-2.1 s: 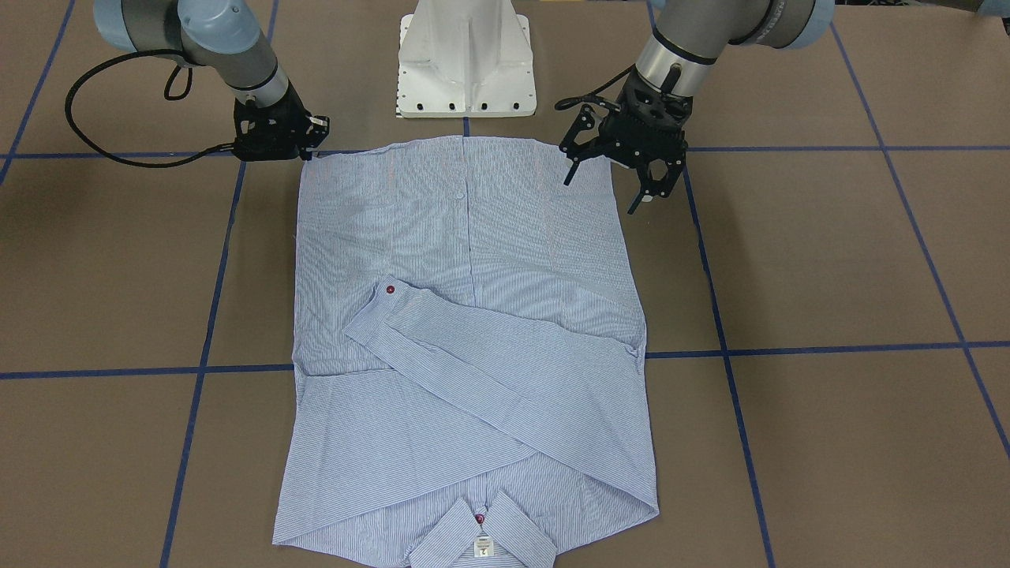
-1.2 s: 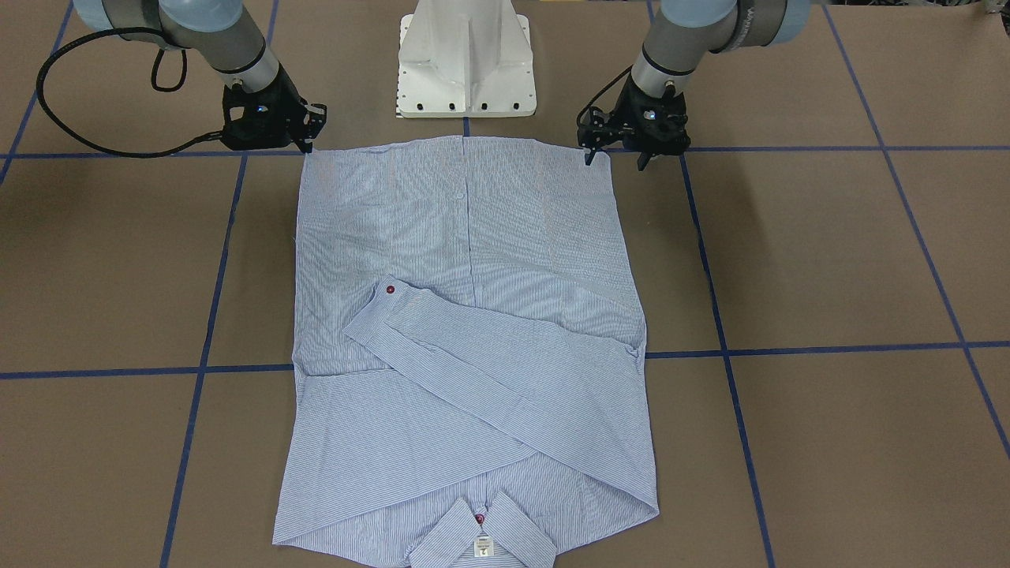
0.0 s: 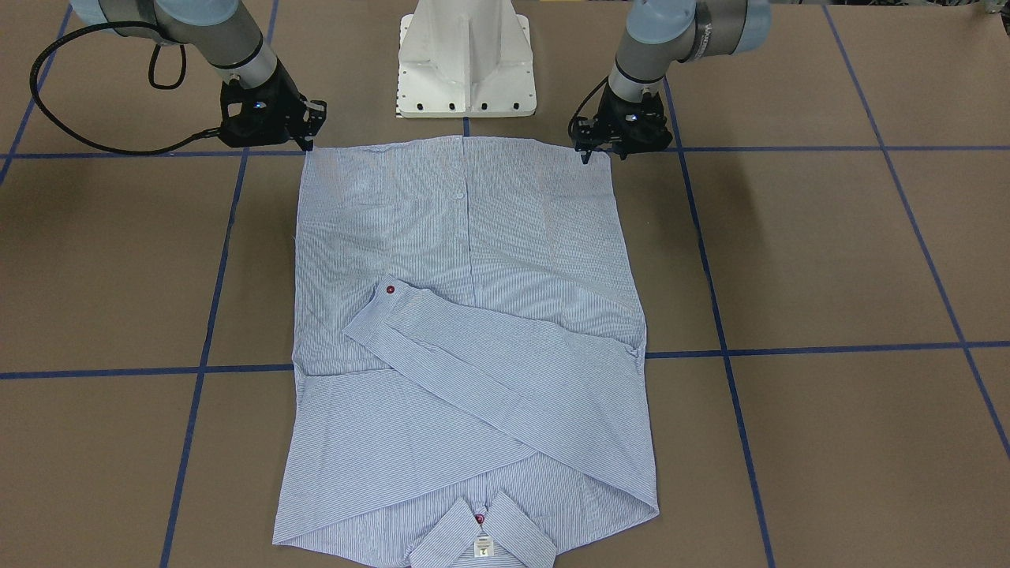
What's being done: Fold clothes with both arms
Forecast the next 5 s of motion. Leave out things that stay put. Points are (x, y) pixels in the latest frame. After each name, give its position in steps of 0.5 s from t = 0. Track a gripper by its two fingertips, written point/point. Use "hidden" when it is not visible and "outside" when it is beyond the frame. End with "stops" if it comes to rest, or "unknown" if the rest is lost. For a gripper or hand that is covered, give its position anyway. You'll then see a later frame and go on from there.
robot's left gripper: (619, 158)/(584, 161) (620, 161)/(587, 165) (617, 163)/(590, 166) (615, 162)/(590, 165) (610, 163)/(593, 165) (610, 163)/(593, 166) (610, 163)/(594, 165) (604, 162)/(599, 163) (602, 144)/(602, 144) (606, 125)/(605, 125) (608, 123)/(608, 123)

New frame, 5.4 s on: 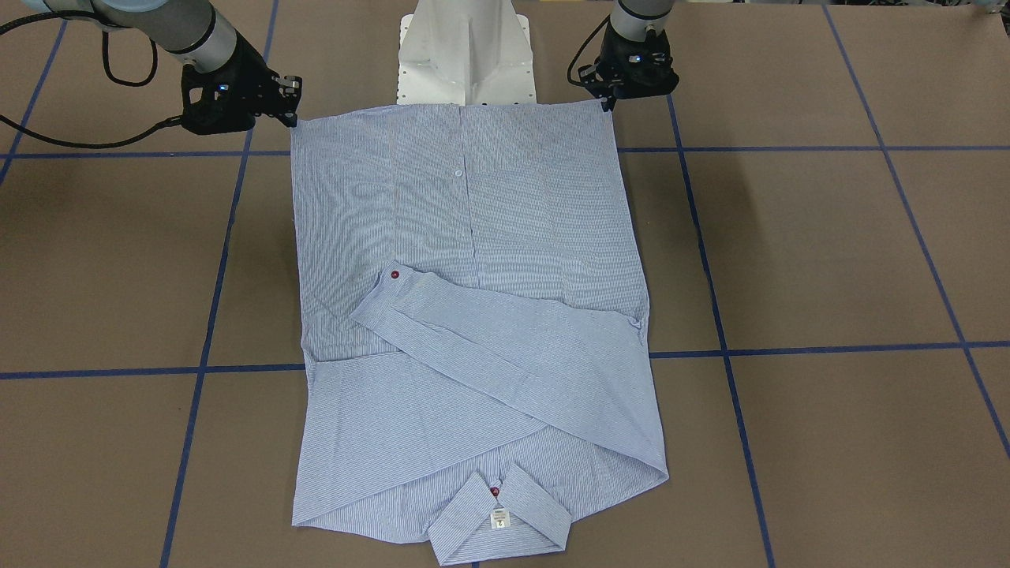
light blue striped shirt: (473, 323) (476, 315) (478, 306) (480, 303) (482, 320) (484, 334) (485, 348) (487, 365) (487, 375) stops
robot's left gripper: (605, 109)/(605, 109) (598, 86)/(597, 86) (594, 89)/(594, 89) (615, 116)/(614, 116) (643, 157)/(642, 157) (647, 189)/(646, 189) (683, 224)/(682, 224) (683, 280)/(682, 280) (698, 318)/(697, 318) (689, 352)/(689, 352) (692, 372)/(691, 373)
robot's right gripper: (295, 123)/(294, 123) (299, 100)/(298, 100) (299, 127)/(299, 127) (305, 169)/(304, 169) (309, 210)/(308, 210) (300, 267)/(299, 267) (283, 301)/(282, 301) (286, 345)/(285, 345) (293, 394)/(292, 394) (291, 416)/(290, 416) (285, 420)/(284, 420)

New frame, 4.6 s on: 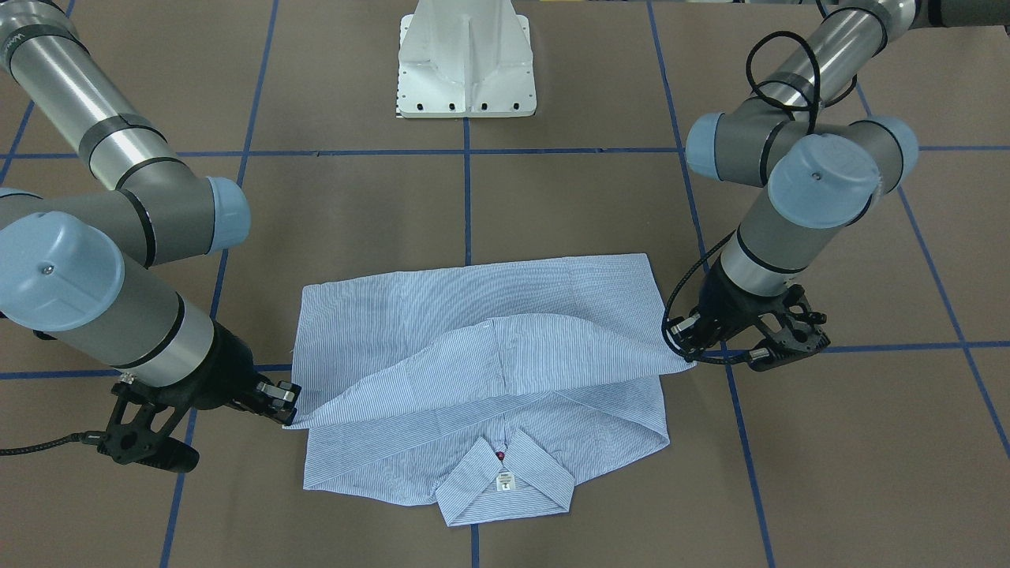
robot's left gripper: (688, 356)/(687, 356) (693, 375)/(692, 375) (695, 379)/(695, 380) (694, 380)/(694, 380) (693, 380)/(692, 380) (703, 378)/(685, 383) (731, 368)/(677, 383) (728, 351)/(672, 366) (726, 346)/(670, 362) stops
robot's right gripper: (290, 418)/(290, 417) (284, 421)/(283, 420) (278, 424)/(277, 424) (280, 426)/(279, 425) (290, 425)/(289, 425) (296, 425)/(287, 424) (313, 417)/(259, 409) (314, 349)/(259, 344) (326, 291)/(274, 290) (344, 281)/(292, 281) (342, 284)/(294, 284)

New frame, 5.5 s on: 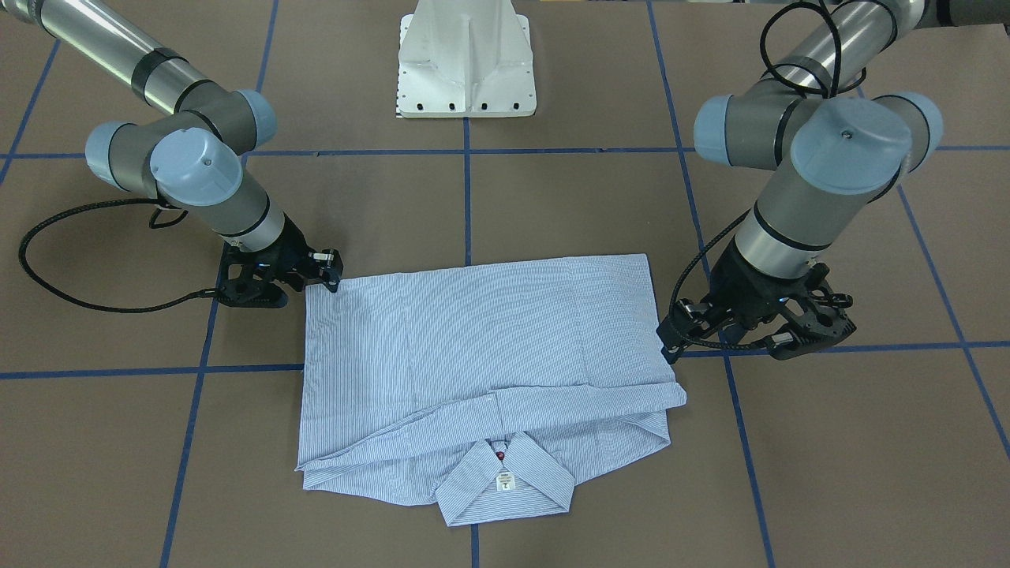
light blue striped shirt: (483, 379) (458, 359) (434, 339) (403, 312) (379, 275) (368, 244) (358, 219) stops
robot's left gripper: (725, 343)/(669, 357) (727, 343)/(670, 358) (731, 338)/(674, 353) (730, 333)/(673, 348) (732, 329)/(675, 343) (733, 320)/(676, 333) (687, 292)/(629, 299) (585, 221)/(535, 228) (546, 188)/(501, 201) (541, 185)/(501, 200) (542, 192)/(507, 206)
robot's right gripper: (337, 288)/(300, 287) (321, 287)/(320, 287) (307, 260)/(306, 260) (259, 186)/(258, 186) (271, 110)/(270, 110) (273, 67)/(272, 67) (286, 67)/(263, 71) (292, 114)/(244, 124) (291, 139)/(241, 152) (294, 147)/(244, 160) (294, 148)/(244, 160)

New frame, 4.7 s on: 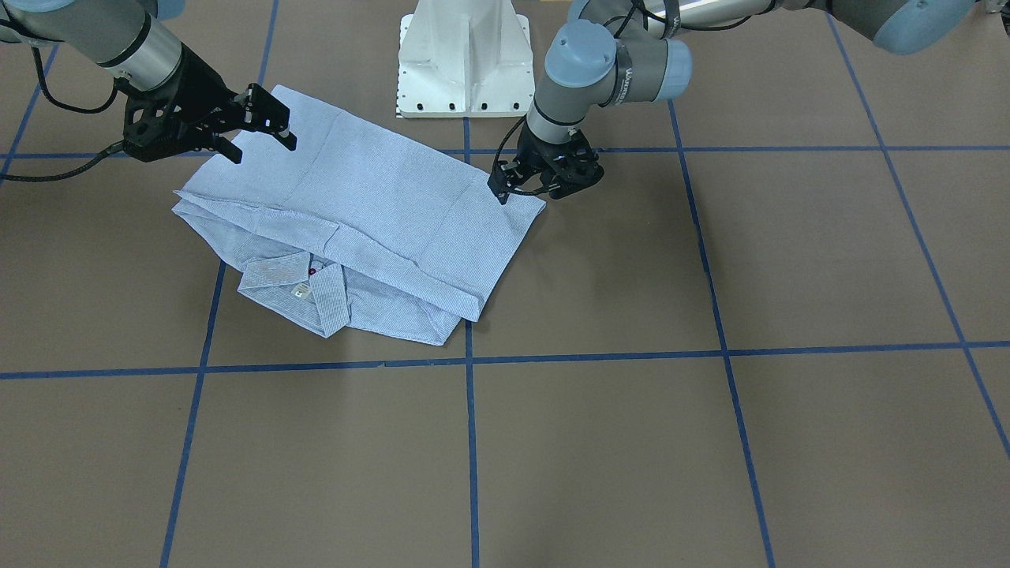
light blue striped shirt: (358, 219) (358, 219) (358, 219) (358, 219) (358, 219) (358, 219) (359, 220) (362, 222) (365, 224) (374, 234) (394, 255)
robot's left gripper: (542, 189)/(504, 204) (541, 196)/(510, 209) (546, 204)/(517, 217) (546, 205)/(518, 218) (546, 204)/(518, 217) (544, 201)/(517, 214) (541, 201)/(517, 213) (527, 205)/(526, 205) (529, 208)/(529, 209) (547, 235)/(547, 235) (572, 287)/(571, 287)

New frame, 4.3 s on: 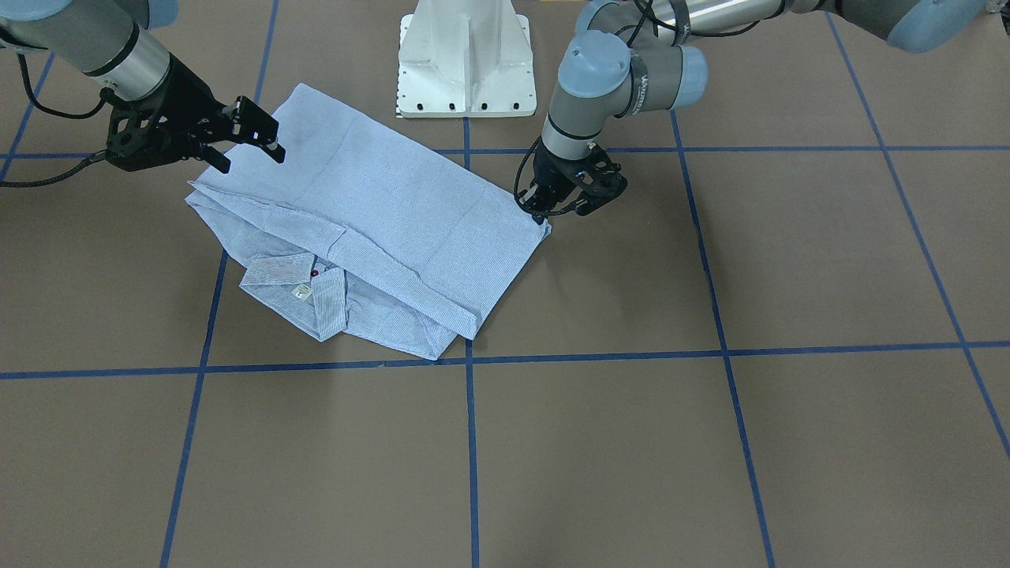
light blue striped shirt: (366, 226) (386, 246) (407, 267) (420, 283) (425, 294) (429, 309) (433, 320) (437, 327) (441, 334) stops
robot's left gripper: (538, 222)/(538, 222) (565, 264)/(565, 265) (569, 326)/(569, 326) (564, 382)/(563, 382) (546, 418)/(545, 418) (539, 435)/(538, 435) (540, 452)/(539, 452) (548, 462)/(548, 462) (563, 458)/(526, 463) (599, 416)/(537, 415) (641, 343)/(581, 336)
robot's right gripper: (283, 159)/(232, 169) (281, 160)/(230, 170) (279, 163)/(228, 173) (279, 162)/(229, 172) (279, 165)/(228, 175) (278, 168)/(227, 178) (278, 168)/(226, 178) (278, 169)/(226, 179) (283, 169)/(231, 180) (314, 187)/(260, 200) (364, 217)/(304, 229)

